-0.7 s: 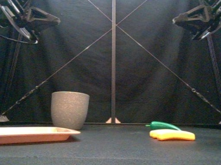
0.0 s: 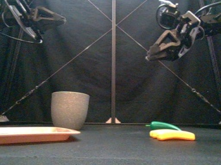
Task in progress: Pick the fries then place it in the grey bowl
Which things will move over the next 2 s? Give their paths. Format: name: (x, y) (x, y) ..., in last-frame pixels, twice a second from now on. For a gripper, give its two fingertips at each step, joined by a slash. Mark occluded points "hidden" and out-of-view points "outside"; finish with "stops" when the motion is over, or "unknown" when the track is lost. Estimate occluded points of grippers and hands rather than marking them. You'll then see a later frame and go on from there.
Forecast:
left gripper: (66, 20)/(65, 22) (66, 22)/(65, 24) (66, 24)/(65, 26) (66, 26)/(65, 29) (66, 30)/(65, 32)
right gripper: (146, 57)/(147, 60) (156, 82)/(153, 84) (166, 106)/(159, 108) (174, 124)/(164, 125) (179, 134)/(167, 132)

